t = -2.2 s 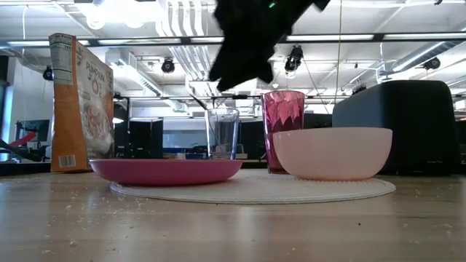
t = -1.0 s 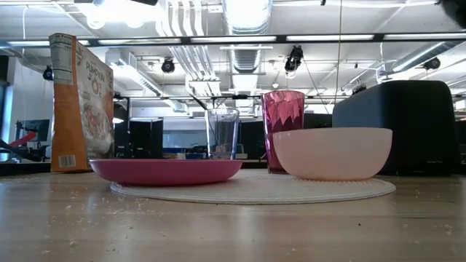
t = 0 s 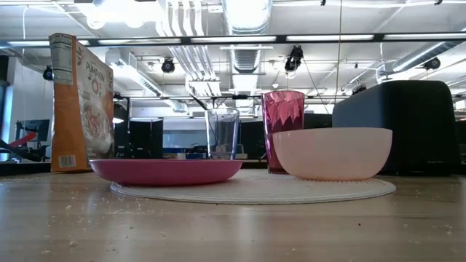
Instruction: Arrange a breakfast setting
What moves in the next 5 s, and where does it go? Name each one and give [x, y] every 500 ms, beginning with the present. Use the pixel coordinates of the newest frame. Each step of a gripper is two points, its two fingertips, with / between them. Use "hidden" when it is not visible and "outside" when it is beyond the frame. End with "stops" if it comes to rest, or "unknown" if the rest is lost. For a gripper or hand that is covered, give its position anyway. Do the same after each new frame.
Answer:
red apple: hidden hidden hidden hidden hidden hidden hidden [267, 82] [261, 104] [254, 124] [246, 135]
robot's right gripper: outside outside outside outside outside outside [293, 45]/[302, 51] [264, 78]/[277, 82] [256, 103]/[268, 105] [251, 120]/[264, 121] [240, 130]/[254, 132]

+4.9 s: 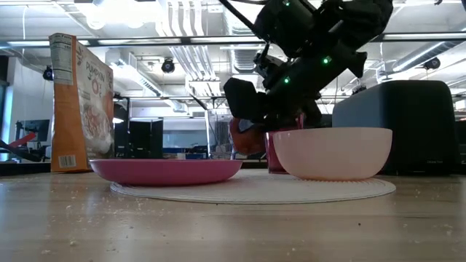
red apple: [248, 135] [240, 135] [234, 144] [228, 154] [225, 158] stops
pink faceted tumbler: [285, 133] [280, 133] [277, 132] [274, 131] stops
robot's left gripper: outside outside outside outside outside [179, 3]/outside [182, 56]/[191, 57] [200, 77]/[210, 74] [182, 93]/[192, 88] [186, 92]/[197, 88] [188, 97]/[198, 93]
robot's right gripper: [242, 130]/[255, 132] [235, 130]/[248, 132] [232, 128]/[248, 132] [208, 93]/[223, 103] [224, 47]/[235, 58] [264, 24]/[272, 35] [275, 50]/[282, 55] [283, 58]/[289, 61] [292, 65]/[297, 67] stops

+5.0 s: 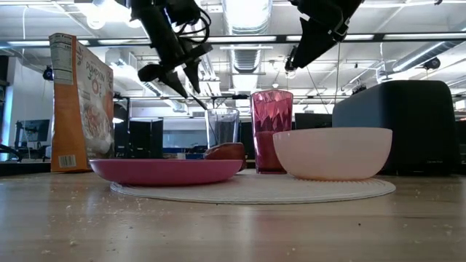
clear drinking glass: [222, 138] [222, 138] [217, 139] [210, 139] stops
metal spoon: [210, 125] [210, 125] [209, 127] [209, 124] [210, 122] [212, 110] [217, 118] [219, 125] stops
robot's left gripper: [188, 97]/[198, 93] [195, 104]/[201, 102] [203, 101]/[204, 100] [209, 95]/[209, 95] [212, 89]/[212, 89] [216, 78]/[216, 78] [216, 47]/[216, 47] [214, 37]/[214, 37] [211, 64]/[214, 61] [210, 75]/[215, 69] [214, 87]/[221, 83]
robot's right gripper: [292, 65]/[297, 67] [292, 65]/[297, 67] [293, 65]/[297, 67] [293, 65]/[297, 67] [293, 66]/[298, 67] [294, 67]/[299, 68] [283, 58]/[291, 61] [275, 51]/[281, 55] stops

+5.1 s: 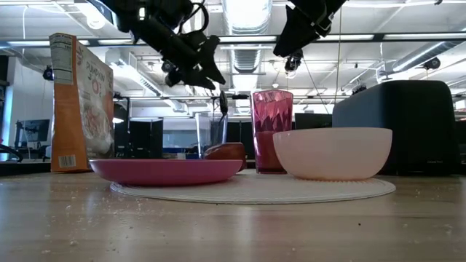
metal spoon: [219, 125] [219, 125] [219, 125] [218, 121] [223, 103] [227, 75] [219, 47] [206, 46] [221, 42] [240, 27] [246, 27]
robot's left gripper: [216, 88]/[223, 83] [221, 98]/[230, 93] [222, 100]/[225, 99] [224, 99]/[224, 99] [232, 77]/[232, 77] [235, 46]/[235, 46] [225, 8]/[225, 8] outside [212, 7]/[212, 7] outside outside
robot's right gripper: [274, 52]/[279, 54] [273, 51]/[279, 54] [273, 51]/[279, 54] [273, 51]/[279, 54] [273, 51]/[279, 54] [273, 51]/[279, 54] [268, 46]/[274, 50] [266, 41]/[275, 48] [273, 48]/[282, 55] [272, 46]/[279, 58] [274, 55]/[281, 67]

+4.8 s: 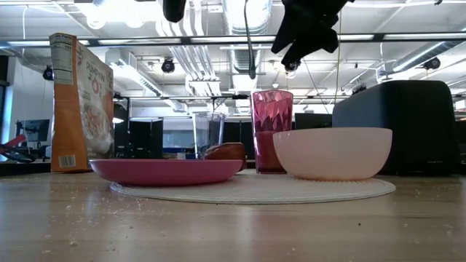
metal spoon: [247, 27] [246, 28] [245, 30] [245, 31] [244, 28] [246, 17] [247, 8] [249, 8] [254, 8] [261, 5] [260, 4]
robot's right gripper: [272, 50]/[280, 62] [275, 73]/[280, 85] [272, 37]/[273, 57] [269, 33]/[270, 48] [258, 29]/[257, 42] outside/[239, 16] [238, 2]/[238, 9] [238, 5]/[238, 6] [245, 4]/[245, 4] outside outside

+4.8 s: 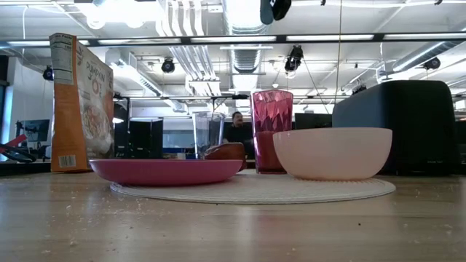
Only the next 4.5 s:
metal spoon: [266, 4] [252, 5] [238, 7] [232, 7] [226, 7] [230, 6] [234, 6] [238, 5] [243, 5] [247, 6]
robot's right gripper: outside [239, 3]/[239, 4] [233, 4]/[233, 4] [230, 5]/[230, 5] [223, 4]/[223, 4] outside outside [230, 0]/[232, 1] [232, 7]/[237, 10] [235, 7]/[239, 7]

